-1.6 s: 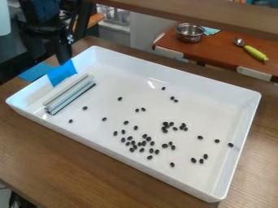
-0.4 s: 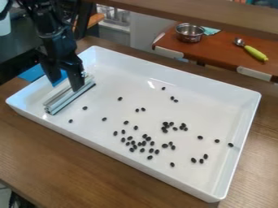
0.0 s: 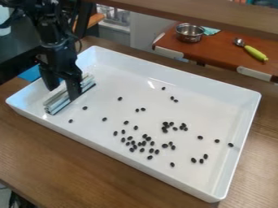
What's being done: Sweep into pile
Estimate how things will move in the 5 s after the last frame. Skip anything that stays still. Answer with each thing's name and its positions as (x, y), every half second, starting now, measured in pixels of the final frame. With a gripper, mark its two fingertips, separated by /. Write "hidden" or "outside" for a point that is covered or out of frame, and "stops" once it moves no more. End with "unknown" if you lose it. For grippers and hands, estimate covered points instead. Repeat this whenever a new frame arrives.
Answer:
silver metal bar: (69, 94) (72, 97) (79, 102) (92, 111) (110, 118) (150, 132) (185, 145) (184, 143) (128, 108) (81, 78) (71, 88)
black beans: (154, 134) (154, 134) (154, 134) (155, 135) (158, 135) (172, 140) (198, 152) (203, 161) (189, 171) stops
white plastic tray: (143, 119) (143, 119) (143, 119) (144, 119) (145, 118) (145, 118) (145, 118) (142, 121) (134, 129) stops
black robot gripper: (52, 90)/(74, 100) (58, 99)/(73, 107) (66, 108)/(76, 115) (78, 118)/(89, 125) (97, 124)/(108, 132) (136, 140)/(150, 148) (171, 154)/(186, 162) (171, 151)/(186, 159) (114, 114)/(127, 121) (69, 84)/(80, 91) (58, 95)/(67, 102)

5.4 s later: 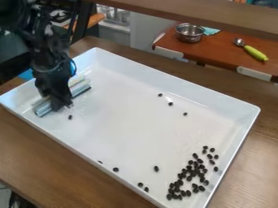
silver metal bar: (62, 96) (88, 112) (126, 127) (158, 145) (176, 160) (148, 119) (107, 85) (100, 86) (105, 87) (121, 92) (129, 96)
black robot gripper: (49, 104)/(56, 110) (75, 118)/(83, 125) (112, 132)/(121, 141) (143, 149)/(154, 160) (160, 164)/(173, 175) (133, 126)/(145, 135) (93, 92)/(105, 100) (87, 91)/(97, 98) (93, 91)/(102, 98) (108, 96)/(116, 104) (116, 99)/(123, 107)

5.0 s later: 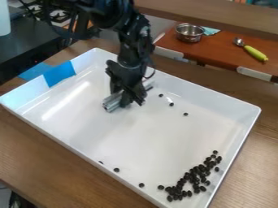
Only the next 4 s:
silver metal bar: (129, 96) (144, 104) (160, 113) (169, 124) (168, 136) (165, 146) (163, 158) (133, 128) (102, 98)
black robot gripper: (116, 99)/(123, 107) (130, 108)/(137, 117) (145, 117)/(151, 126) (152, 127)/(157, 136) (151, 139)/(154, 150) (147, 150)/(150, 161) (144, 162)/(146, 174) (116, 132)/(122, 142) (89, 102)/(97, 111)

